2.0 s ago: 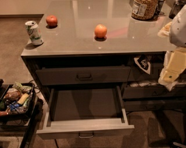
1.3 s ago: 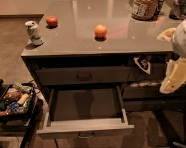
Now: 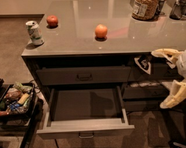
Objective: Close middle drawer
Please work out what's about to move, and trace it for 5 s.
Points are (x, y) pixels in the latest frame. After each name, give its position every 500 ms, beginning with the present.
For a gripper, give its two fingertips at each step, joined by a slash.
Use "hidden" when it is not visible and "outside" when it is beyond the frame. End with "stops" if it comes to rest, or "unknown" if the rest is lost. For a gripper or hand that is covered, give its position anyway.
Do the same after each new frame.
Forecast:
robot gripper: (152, 53)/(161, 106) (147, 56)/(155, 109) (143, 61)/(147, 114) (140, 63)/(144, 115) (138, 70)/(141, 121) (136, 81)/(139, 130) (135, 84)/(139, 133) (131, 91)/(134, 136) (129, 96)/(131, 139) (128, 100)/(129, 142) (126, 104)/(127, 145)

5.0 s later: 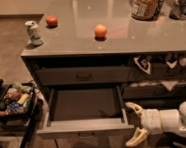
robot gripper: (126, 104)/(127, 145) (122, 113)/(122, 147) (120, 120)/(120, 147) (120, 123)/(119, 147) (118, 123)/(118, 147) (115, 128)/(114, 147) (112, 134)/(111, 147) (111, 140)/(110, 142) (111, 139)/(111, 142) (112, 138)/(112, 140) (111, 136)/(111, 138)

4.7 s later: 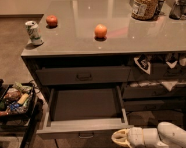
robot gripper: (112, 137)/(112, 139) (111, 135)/(111, 137) (110, 135)/(110, 136) (109, 134)/(109, 135) (108, 132)/(108, 134) (109, 132)/(108, 134) (108, 134)/(108, 135) (108, 135)/(107, 136) (106, 133)/(105, 135) (102, 131)/(101, 133) (100, 129)/(99, 131)

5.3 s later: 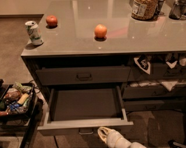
gray drawer with metal handle: (86, 111) (86, 108) (86, 106) (86, 105) (86, 105) (86, 105) (86, 105) (86, 103) (85, 102) (85, 101) (85, 99)
robot gripper: (99, 128)/(98, 130) (97, 124)/(96, 125) (97, 123)/(96, 124) (99, 123)/(98, 124) (103, 120)/(102, 121) (103, 119)/(102, 121) (104, 117)/(103, 118) (104, 114)/(103, 115) (104, 112)/(103, 113) (105, 110)/(104, 111) (105, 107)/(103, 109)

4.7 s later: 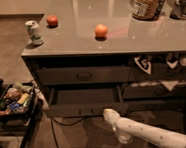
gray drawer with metal handle: (85, 100) (85, 99) (85, 97) (85, 96) (85, 95) (85, 94) (85, 92) stops
robot gripper: (105, 109)/(104, 110) (104, 106)/(103, 108) (104, 103)/(103, 104) (103, 101)/(102, 102) (103, 101)/(102, 102) (102, 98)/(101, 99) (101, 95)/(100, 96) (100, 94)/(99, 95) (103, 97)/(102, 98) (108, 101)/(107, 103) (113, 106)/(112, 108)

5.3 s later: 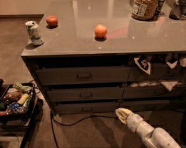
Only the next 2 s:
robot gripper: (117, 110)/(116, 111) (118, 110)/(117, 111) (118, 110)/(117, 111) (119, 109)/(117, 112) (120, 105)/(116, 115)

